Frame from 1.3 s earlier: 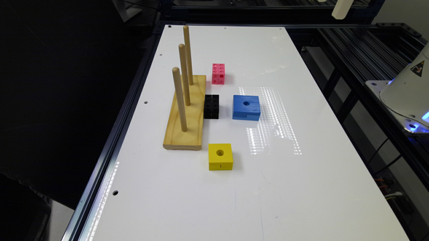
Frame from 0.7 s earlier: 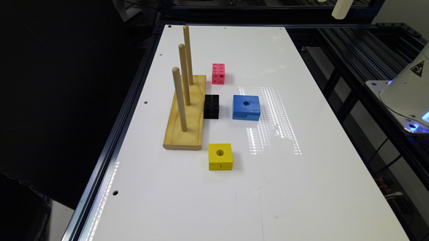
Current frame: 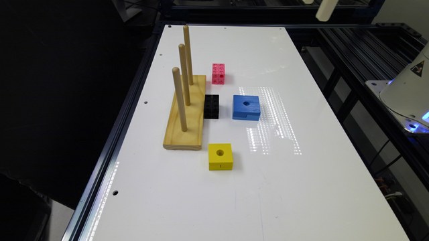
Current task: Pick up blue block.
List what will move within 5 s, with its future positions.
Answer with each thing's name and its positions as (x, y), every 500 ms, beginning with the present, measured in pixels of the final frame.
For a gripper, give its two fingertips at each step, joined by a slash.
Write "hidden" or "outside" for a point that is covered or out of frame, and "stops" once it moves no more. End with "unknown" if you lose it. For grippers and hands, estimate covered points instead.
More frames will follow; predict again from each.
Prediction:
white robot gripper: (322, 19)/(308, 2) (299, 22)/(288, 4) (286, 35)/(277, 15) (281, 54)/(273, 32) (277, 64)/(270, 43) (272, 74)/(265, 52) (265, 86)/(260, 64) (259, 92)/(254, 69) (253, 98)/(249, 74) (248, 104)/(245, 80) (246, 110)/(243, 86)

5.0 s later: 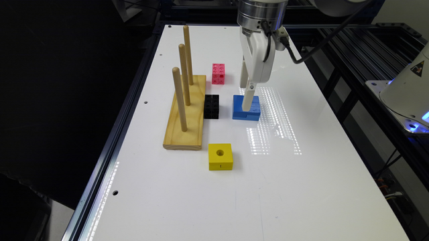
blue block: (246, 107) (246, 107) (246, 107) (246, 107) (246, 107) (247, 107) (246, 105) (249, 94) (252, 79) (255, 68) (258, 57)
white robot gripper: (246, 110)/(243, 86) (246, 113)/(243, 90) (246, 117)/(243, 93) (245, 120)/(243, 96) (245, 121)/(243, 98) (245, 122)/(243, 100) (243, 120)/(242, 99) (246, 109)/(245, 88) (250, 94)/(248, 73) (253, 83)/(250, 62) (256, 73)/(252, 52)

